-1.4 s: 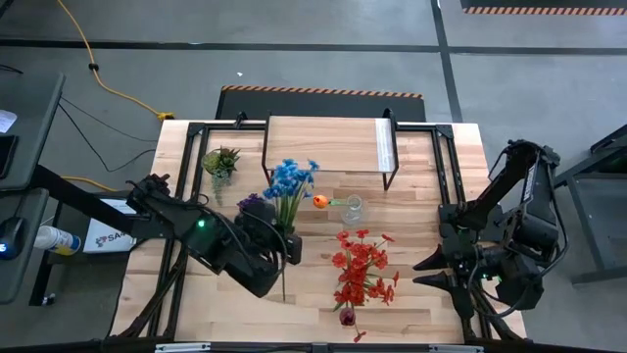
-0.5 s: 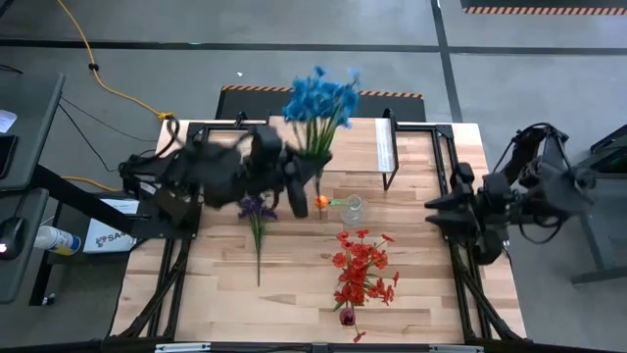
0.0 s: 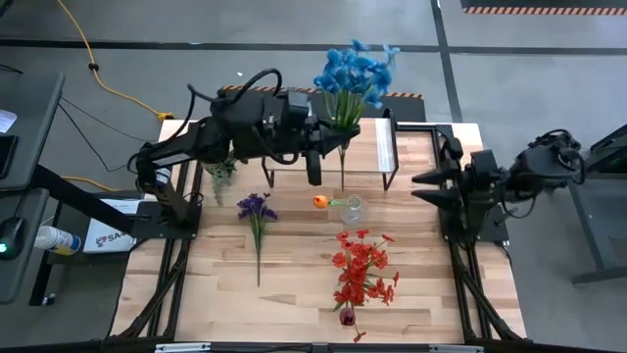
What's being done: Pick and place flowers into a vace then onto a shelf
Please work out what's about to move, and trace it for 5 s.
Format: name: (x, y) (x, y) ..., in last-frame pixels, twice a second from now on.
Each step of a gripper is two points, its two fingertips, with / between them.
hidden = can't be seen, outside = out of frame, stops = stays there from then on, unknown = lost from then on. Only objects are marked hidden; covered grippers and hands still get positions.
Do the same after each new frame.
blue flower bunch: (353, 98) (365, 105) (376, 112) (386, 118) (386, 118) (386, 118) (383, 123) (379, 125) (389, 122) (399, 102) (386, 109)
robot's left gripper: (357, 126)/(358, 130) (378, 138)/(378, 142) (384, 143)/(384, 147) (382, 147)/(382, 151) (382, 149)/(382, 153) (382, 150)/(382, 153) (381, 152)/(381, 158) (379, 152)/(380, 162) (378, 152)/(380, 166) (377, 151)/(378, 172) (360, 145)/(360, 171)
robot's right gripper: (411, 193)/(409, 183) (383, 173)/(383, 160) (364, 172)/(363, 153) (357, 170)/(358, 152) (357, 163)/(358, 150) (358, 157)/(358, 156) (358, 157)/(358, 156) (361, 153)/(361, 153) (378, 142)/(378, 142) (388, 135)/(388, 135) (387, 139)/(387, 139)

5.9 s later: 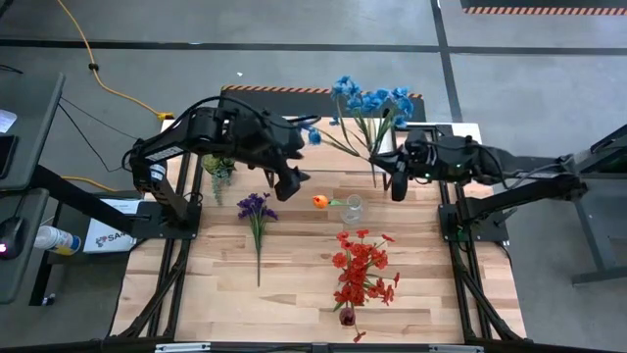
blue flower bunch: (364, 123) (356, 127) (355, 134) (355, 141) (352, 151) (346, 160) stops
robot's left gripper: (301, 157)/(309, 178) (280, 146)/(291, 167) (275, 146)/(286, 166) (275, 145)/(285, 165) stops
robot's right gripper: (369, 158)/(369, 158) (358, 165)/(358, 165) (355, 169)/(355, 169) (355, 174)/(355, 174) (355, 180)/(355, 180) (349, 185)/(349, 185) (350, 185)/(350, 185) (352, 187)/(352, 187) (353, 190)/(353, 190) (352, 192)/(354, 189) (351, 195)/(354, 190)

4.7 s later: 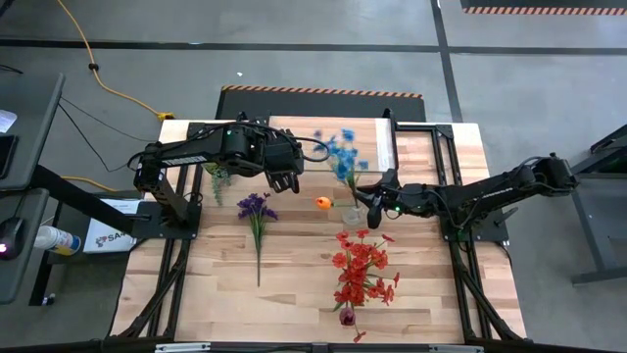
blue flower bunch: (346, 165) (349, 165) (352, 168) (356, 173) stops
robot's left gripper: (274, 140)/(285, 160) (274, 140)/(285, 161) (274, 141)/(285, 161) (274, 143)/(286, 163) (274, 169)/(290, 184) (264, 205)/(283, 215) (236, 237)/(256, 245) (250, 246)/(270, 252) (251, 254)/(269, 257) (249, 250)/(267, 253) (255, 247)/(264, 248)
robot's right gripper: (352, 193)/(354, 188) (351, 197)/(354, 191) (355, 195)/(357, 190) (362, 191)/(364, 186) (379, 187)/(378, 180) (389, 192)/(387, 185) (392, 198)/(388, 191) (396, 209)/(392, 202) stops

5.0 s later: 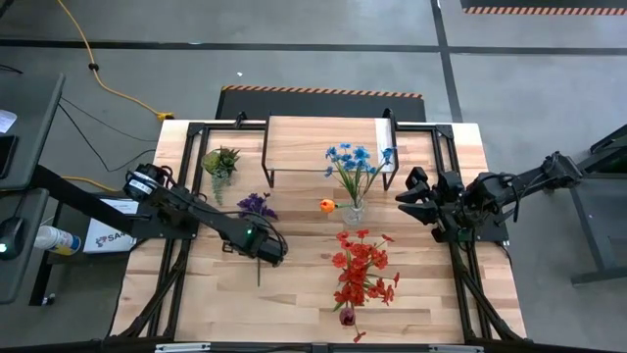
purple flower bunch: (257, 226) (254, 222) (259, 211) (271, 184) (279, 156) (288, 136) (301, 141) (321, 161) (343, 170) (365, 170) (386, 170)
robot's left gripper: (255, 247)/(264, 248) (257, 247)/(260, 247) (248, 240)/(251, 241) (268, 216)/(271, 217) (274, 191)/(276, 192) (291, 174)/(294, 177) (304, 180)/(306, 184) (318, 199)/(319, 204) (338, 200)/(340, 204) (361, 202)/(362, 206) (368, 200)/(369, 205)
robot's right gripper: (398, 206)/(394, 199) (398, 206)/(394, 199) (398, 207)/(395, 200) (404, 207)/(399, 199) (405, 208)/(400, 201) (400, 208)/(395, 200) (381, 216)/(377, 207) (368, 218)/(364, 207) (368, 223)/(362, 210) (366, 221)/(359, 202) (367, 223)/(358, 201)

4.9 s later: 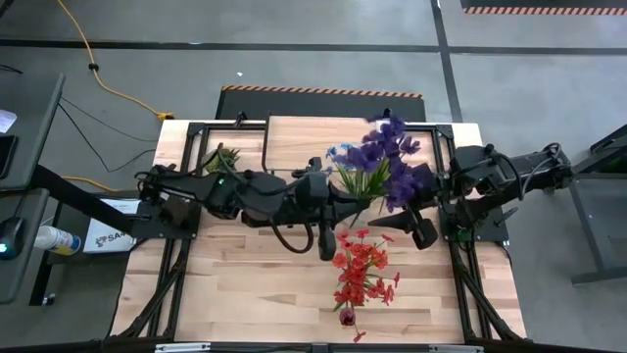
purple flower bunch: (383, 170) (392, 172) (394, 171) (394, 169) (393, 167) (390, 166) (389, 163) (392, 157) (399, 154) (399, 158) (396, 163)
robot's left gripper: (367, 199)/(368, 204) (377, 202)/(378, 207) (377, 203)/(378, 207) (376, 202)/(377, 206) (375, 202)/(377, 206) (373, 198)/(376, 209) (364, 192)/(368, 207) (358, 185)/(363, 205) (356, 187)/(361, 209) (338, 188)/(344, 208) (303, 195)/(311, 211)
robot's right gripper: (367, 223)/(358, 201) (364, 218)/(356, 196) (362, 215)/(356, 199) (359, 207)/(358, 205) (358, 204)/(357, 203) (356, 201)/(356, 200) (356, 200)/(356, 199) (356, 199)/(356, 198) (368, 186)/(368, 186) (386, 181)/(386, 180) (382, 196)/(382, 196)

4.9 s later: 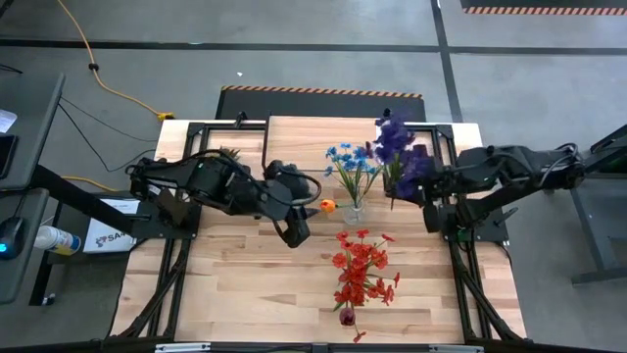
purple flower bunch: (400, 162) (380, 166) (383, 162) (404, 152) (390, 157) (378, 161) (368, 165) (378, 165) (378, 166) (376, 167) (372, 173)
robot's left gripper: (312, 195)/(319, 212) (284, 194)/(294, 208) (264, 197)/(275, 209) (247, 202)/(261, 211) (249, 196)/(262, 205) stops
robot's right gripper: (384, 194)/(384, 193) (376, 198)/(376, 198) (375, 190)/(375, 190) (376, 173)/(377, 173) (370, 177)/(370, 176) (358, 186)/(358, 185) (355, 188)/(355, 187) (358, 188)/(358, 188) (359, 189)/(359, 189) (357, 191)/(357, 190) (353, 196)/(353, 195)

